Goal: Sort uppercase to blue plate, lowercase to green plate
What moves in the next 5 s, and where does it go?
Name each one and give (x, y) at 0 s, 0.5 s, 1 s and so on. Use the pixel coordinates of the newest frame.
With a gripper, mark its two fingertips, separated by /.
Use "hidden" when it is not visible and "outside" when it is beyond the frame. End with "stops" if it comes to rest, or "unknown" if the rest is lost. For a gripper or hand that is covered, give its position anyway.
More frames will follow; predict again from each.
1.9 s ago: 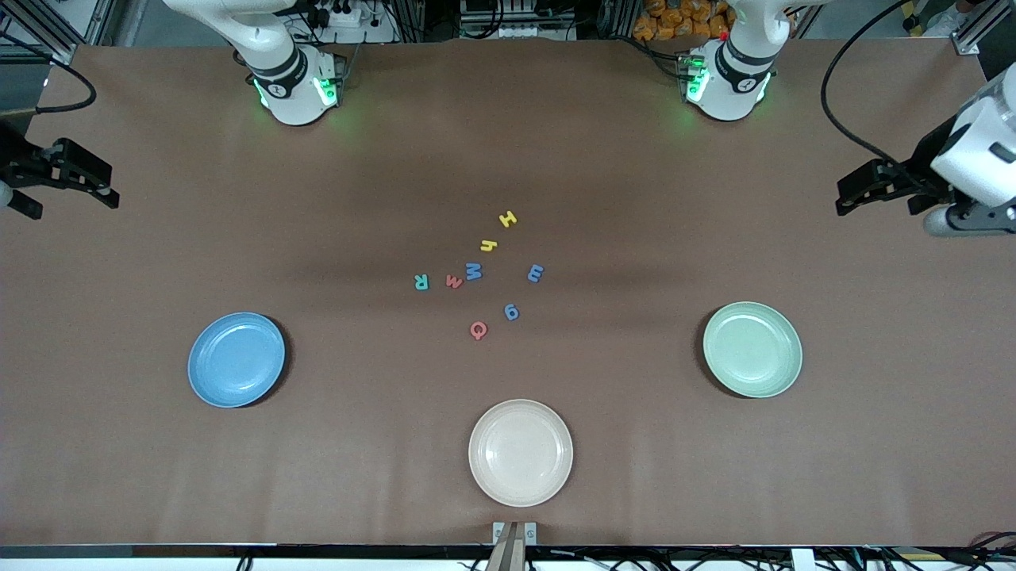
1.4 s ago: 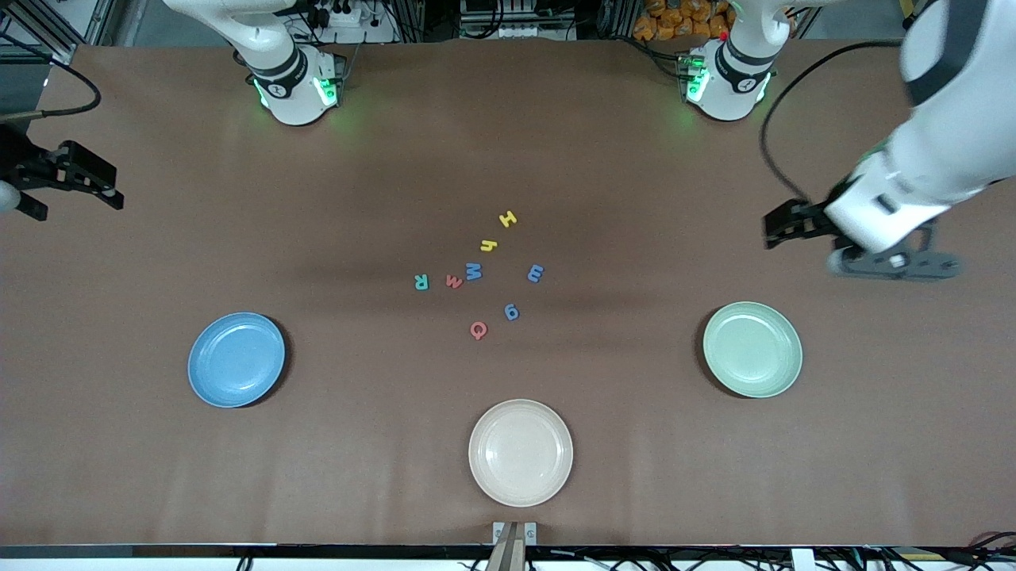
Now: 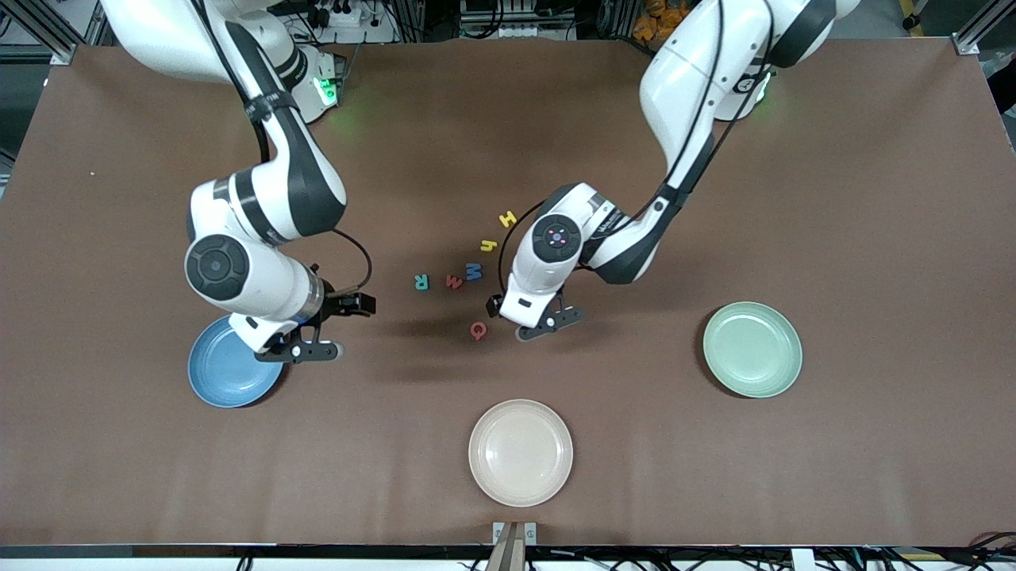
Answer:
blue letter g: hidden hidden hidden hidden hidden hidden (560, 414) (654, 424) hidden (751, 354) (747, 357)
robot's left gripper: (500, 313)/(537, 300) (497, 322)/(530, 310) (497, 318)/(523, 309) (503, 316)/(515, 313) (530, 350)/(543, 346) (549, 406)/(563, 405) (551, 417)/(564, 417) (646, 419)/(660, 420) (751, 369)/(764, 372) (738, 343)/(761, 346) (714, 327)/(760, 330)
robot's right gripper: (318, 312)/(365, 311) (345, 334)/(390, 338) (341, 335)/(387, 340) (353, 319)/(398, 325) (388, 313)/(431, 319) (445, 315)/(485, 323) (450, 326)/(490, 334) (456, 328)/(496, 334) (463, 330)/(490, 334) (470, 331)/(485, 333) (419, 345)/(435, 346)

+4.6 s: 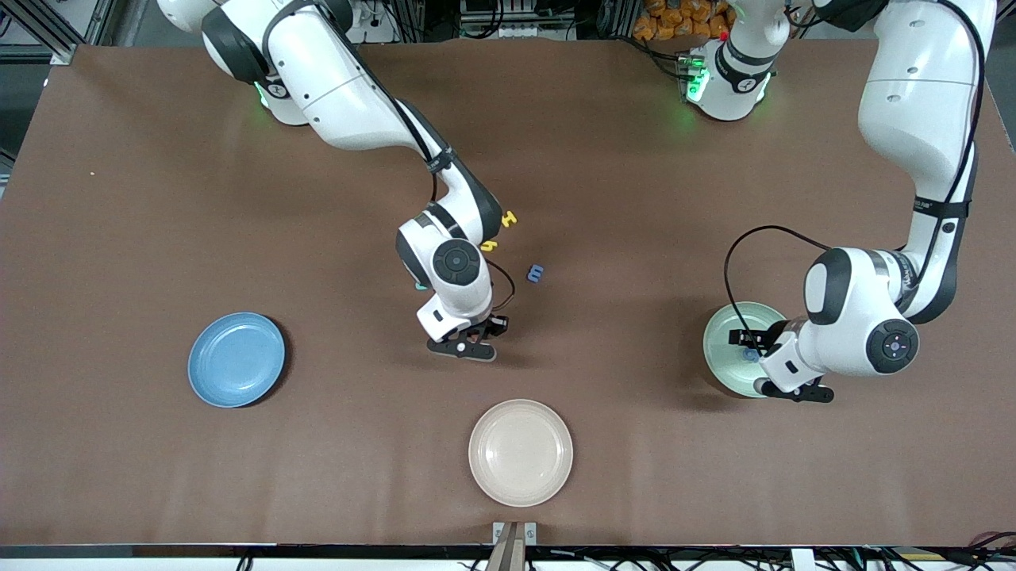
robot's left gripper: (734, 341)/(762, 344) (714, 324)/(761, 327) (648, 288)/(698, 297) (535, 255)/(577, 279) (484, 243)/(503, 280) (478, 239)/(484, 278) (466, 230)/(469, 268) (450, 239)/(451, 276) (455, 254)/(454, 291) stops
robot's right gripper: (468, 332)/(484, 334) (404, 349)/(421, 351) (326, 363)/(343, 361) (251, 356)/(267, 351) (223, 358)/(254, 345) (221, 361)/(261, 343) (221, 361)/(262, 343) (224, 377)/(266, 362) (222, 378)/(264, 366) (163, 374)/(207, 370) (146, 372)/(190, 369)

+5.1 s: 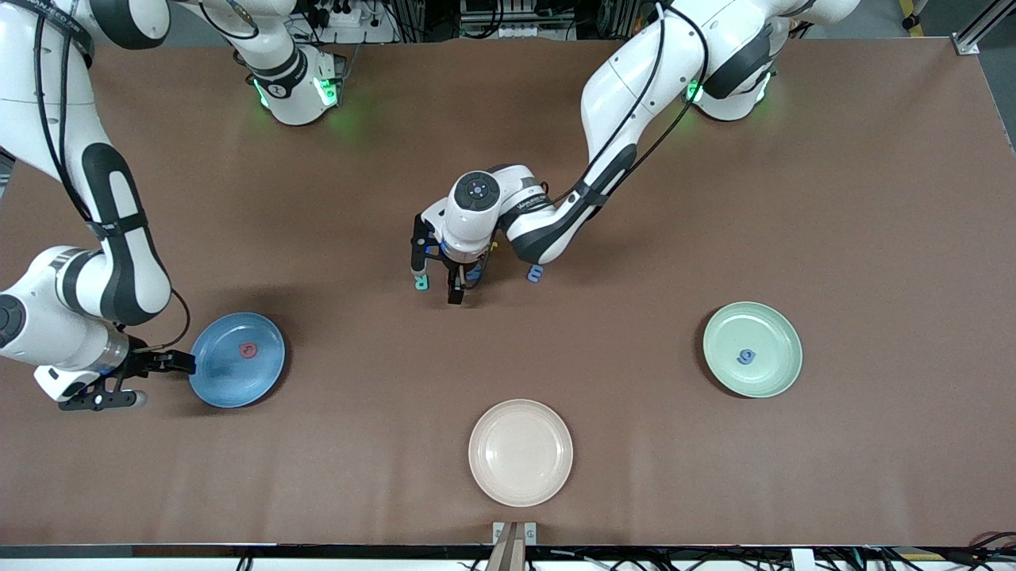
robot's left gripper: (453, 261)/(451, 297) (452, 261)/(451, 296) (450, 263)/(449, 293) (450, 265)/(448, 294) (449, 268)/(447, 294) (447, 271)/(447, 294) (447, 275)/(447, 293) (446, 279)/(446, 292) (446, 278)/(446, 291) (448, 278)/(448, 284) (467, 293)/(468, 298)
robot's right gripper: (147, 372)/(191, 369) (149, 372)/(193, 369) (150, 373)/(194, 369) (175, 376)/(218, 374) (215, 375)/(258, 371) (216, 375)/(259, 370) (216, 375)/(259, 370) (218, 374)/(261, 370) (223, 373)/(265, 370) (225, 373)/(267, 370) (261, 367)/(303, 366)

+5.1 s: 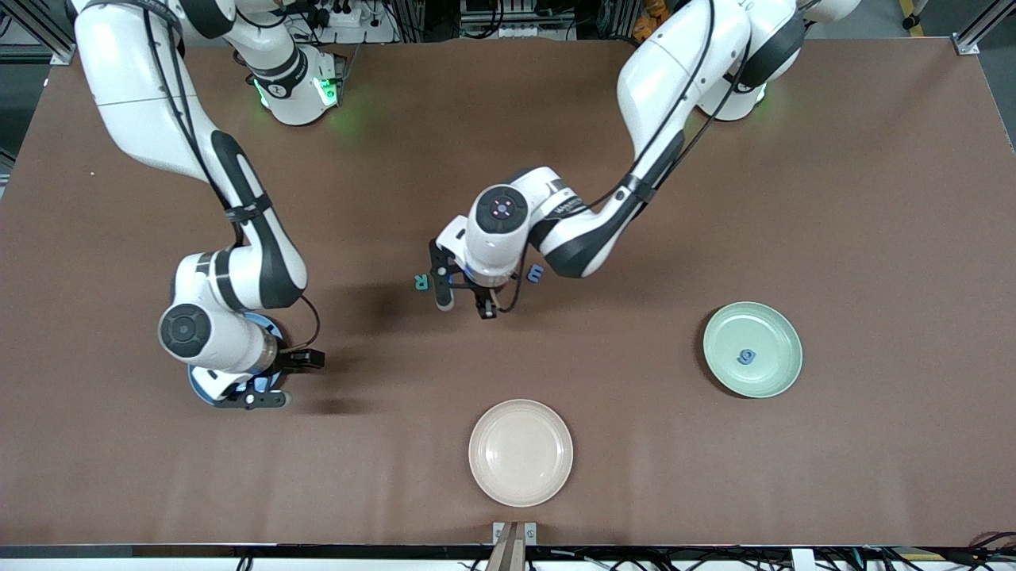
blue uppercase M: hidden (473, 271) (473, 271) hidden hidden hidden hidden hidden hidden hidden (387, 312)
robot's left gripper: (479, 299)/(480, 305) (589, 337)/(593, 343) (716, 351)/(721, 356) (762, 327)/(767, 331) (756, 329)/(786, 349) (724, 327)/(772, 348) (759, 314)/(818, 331) (704, 286)/(758, 300) (638, 281)/(685, 300) (593, 273)/(635, 295) (543, 266)/(582, 286)
robot's right gripper: (274, 364)/(317, 363) (341, 339)/(382, 340) (411, 299)/(453, 300) (435, 285)/(475, 286) (445, 270)/(484, 271) (449, 268)/(488, 268) (452, 265)/(490, 265) (453, 263)/(491, 264) (457, 267)/(484, 268) (457, 275)/(472, 276) (394, 303)/(409, 305)

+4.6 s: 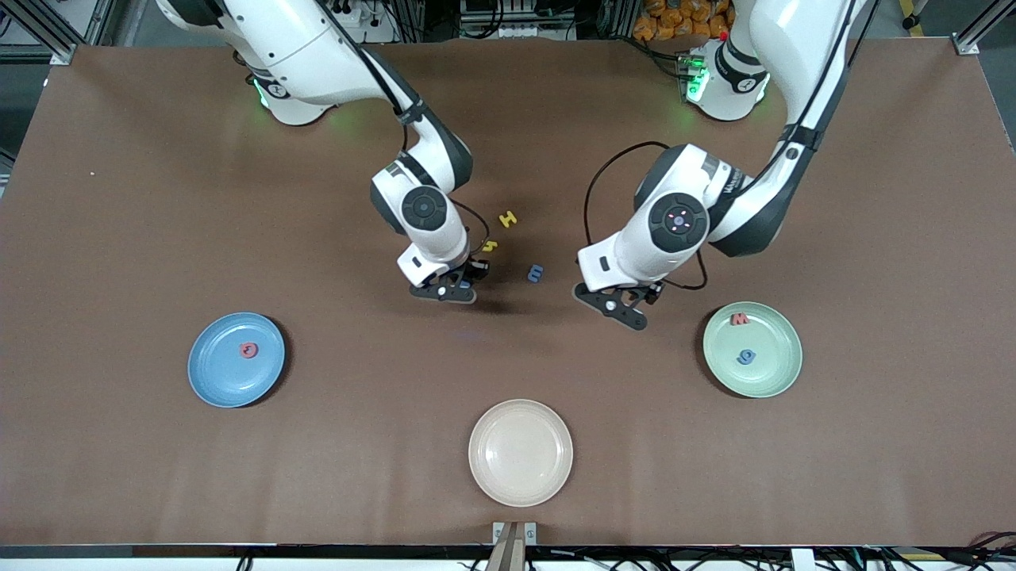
blue uppercase M: hidden (380, 314) (271, 337) (268, 349) (268, 349) (268, 349) (268, 349) hidden (268, 349) stops
robot's left gripper: (586, 273)/(627, 295) (538, 263)/(576, 283) (524, 263)/(556, 280) (517, 257)/(546, 275) (520, 262)/(547, 279) (523, 264)/(542, 276) (538, 278)/(548, 284) (631, 306)/(644, 310) (702, 317)/(714, 320) (738, 320)/(750, 325) (757, 330)/(771, 337)
robot's right gripper: (453, 279)/(468, 280) (373, 307)/(389, 309) (265, 335)/(281, 332) (224, 346)/(245, 341) (211, 349)/(254, 338) (214, 349)/(257, 338) (227, 347)/(269, 336) (301, 327)/(343, 318) (357, 305)/(397, 301) (409, 287)/(450, 280) (484, 233)/(522, 219)

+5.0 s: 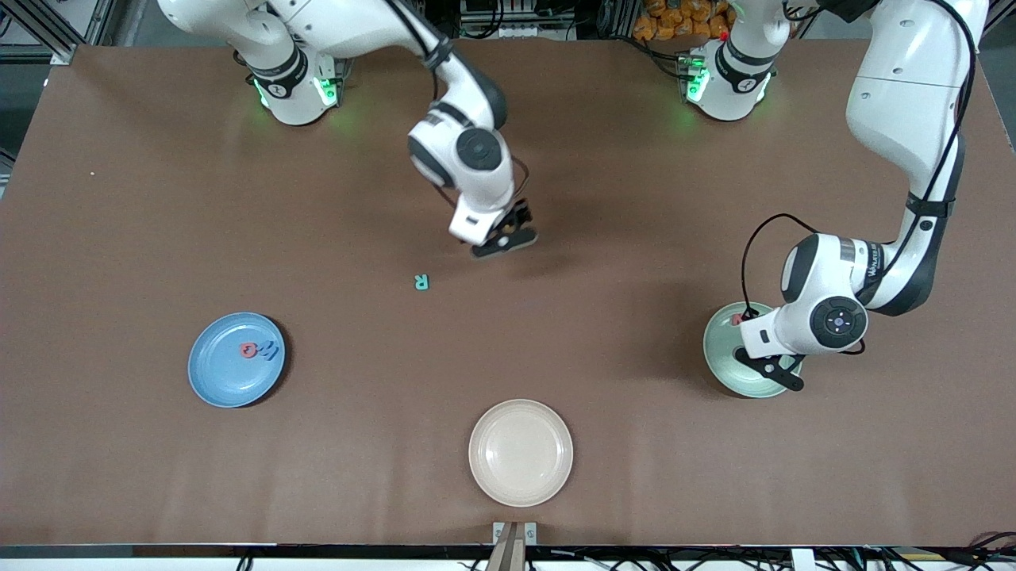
yellow uppercase H: hidden (508, 219) (508, 219) (508, 219) hidden hidden hidden hidden hidden hidden (219, 373)
robot's left gripper: (758, 330)/(771, 337) (746, 326)/(782, 345) (745, 332)/(791, 354) (760, 323)/(812, 345) (750, 320)/(802, 342) (749, 320)/(800, 342) (744, 319)/(794, 341) (699, 312)/(751, 330) (634, 294)/(683, 307) (527, 262)/(570, 275) (491, 225)/(517, 255)
robot's right gripper: (478, 238)/(516, 226) (518, 206)/(552, 189) (509, 221)/(540, 200) (499, 229)/(529, 208) (491, 232)/(521, 211) (494, 231)/(519, 214) (503, 227)/(514, 220) (486, 251)/(500, 246) (356, 340)/(371, 335) (241, 364)/(256, 359) (194, 378)/(209, 372)

